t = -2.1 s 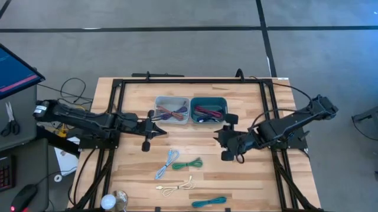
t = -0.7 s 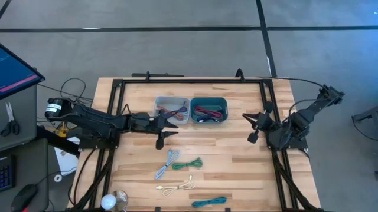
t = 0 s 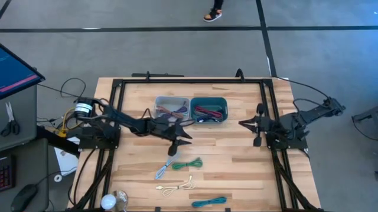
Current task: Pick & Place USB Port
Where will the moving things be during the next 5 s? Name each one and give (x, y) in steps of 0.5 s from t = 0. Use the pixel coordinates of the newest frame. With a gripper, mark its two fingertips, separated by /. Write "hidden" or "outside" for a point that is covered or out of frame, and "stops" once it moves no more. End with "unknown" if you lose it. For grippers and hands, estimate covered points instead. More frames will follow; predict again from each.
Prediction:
green coiled cable: (188, 164) (188, 164) (188, 164) (188, 164) (188, 164) (188, 164) (188, 165) (188, 165) (188, 165) (188, 159) (188, 153)
robot's left gripper: (192, 139)/(191, 144) (193, 133)/(193, 138) (196, 123)/(197, 128) (197, 139)/(196, 144) (194, 151)/(194, 156) (189, 157)/(189, 162) (187, 161)/(188, 167) (186, 164)/(187, 169) (187, 163)/(187, 168) (187, 164)/(188, 165) (191, 161)/(191, 161)
robot's right gripper: (239, 124)/(239, 123) (240, 111)/(240, 111) (241, 109)/(241, 108) stops

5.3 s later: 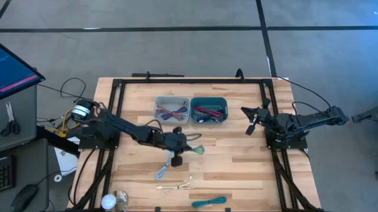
green coiled cable: (188, 150) (180, 125) (172, 109) (171, 110) stops
robot's left gripper: (191, 150)/(191, 150) (184, 119)/(184, 119) (174, 107)/(174, 108) (172, 109)/(172, 109) (170, 107)/(172, 109) (177, 111)/(178, 113) (171, 129)/(171, 129) (167, 143)/(167, 143) (169, 150)/(169, 150) (171, 148)/(172, 149) (172, 157)/(175, 160)

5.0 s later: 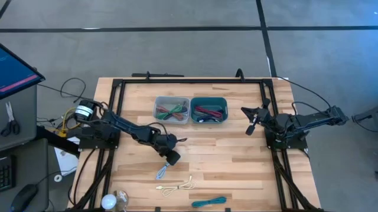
light blue coiled cable: (167, 164) (167, 164) (167, 163) (167, 162) (171, 157) (175, 143) (174, 113) stops
robot's left gripper: (172, 157)/(175, 160) (173, 158)/(176, 161) (174, 158)/(175, 159) (175, 158)/(175, 158) (178, 151)/(178, 151) (180, 137)/(180, 137) (177, 112)/(177, 112) (173, 100)/(173, 100) (175, 108)/(175, 108) (176, 102)/(177, 102) (183, 106)/(185, 110)

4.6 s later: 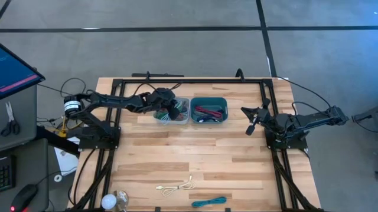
teal coiled cable: (209, 202) (209, 202) (209, 202) (209, 202) (209, 202) (209, 202) (209, 202) (209, 202) (209, 201) (209, 199) (209, 191)
robot's left gripper: (176, 101)/(177, 103) (186, 111)/(188, 115) (190, 135)/(190, 140) (189, 131)/(189, 136) (184, 126)/(184, 131) stops
robot's right gripper: (241, 108)/(241, 108) (241, 108)/(241, 108) (241, 108)/(241, 108) (237, 122)/(238, 121) (233, 140)/(233, 140) (223, 158)/(223, 158) (223, 183)/(223, 182) (225, 195)/(225, 194) (223, 202)/(223, 195) (223, 202)/(223, 200) (223, 196)/(223, 196)

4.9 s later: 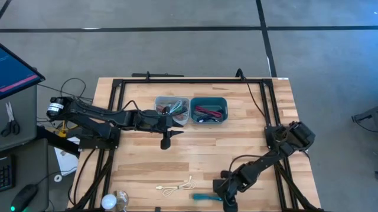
teal coiled cable: (209, 197) (209, 166) (209, 134) (207, 112) stops
robot's right gripper: (223, 200)/(223, 199) (225, 172)/(225, 172) (219, 138)/(219, 138) (217, 114)/(217, 114) (216, 113)/(216, 113) (214, 115)/(214, 115) (212, 115)/(214, 111) (209, 122)/(211, 116) (208, 135)/(208, 130) (212, 149)/(212, 144) (217, 150)/(217, 145)

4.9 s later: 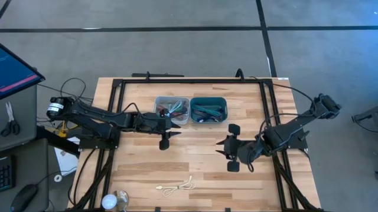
robot's left gripper: (181, 128)/(181, 133) (181, 133)/(181, 137) (177, 153)/(177, 154) (184, 168)/(184, 170) (179, 171)/(179, 176) (179, 171)/(179, 177) (187, 173)/(186, 179) (184, 169)/(185, 174) (186, 166)/(186, 172) (181, 177)/(181, 183) (172, 178)/(173, 184)

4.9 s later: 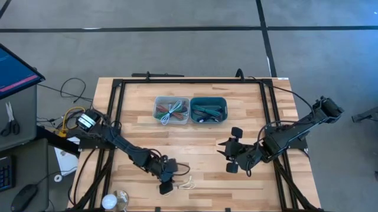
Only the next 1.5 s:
robot's left gripper: (173, 177)/(173, 182) (172, 184)/(172, 190) (176, 187)/(176, 191) (177, 188)/(177, 188)

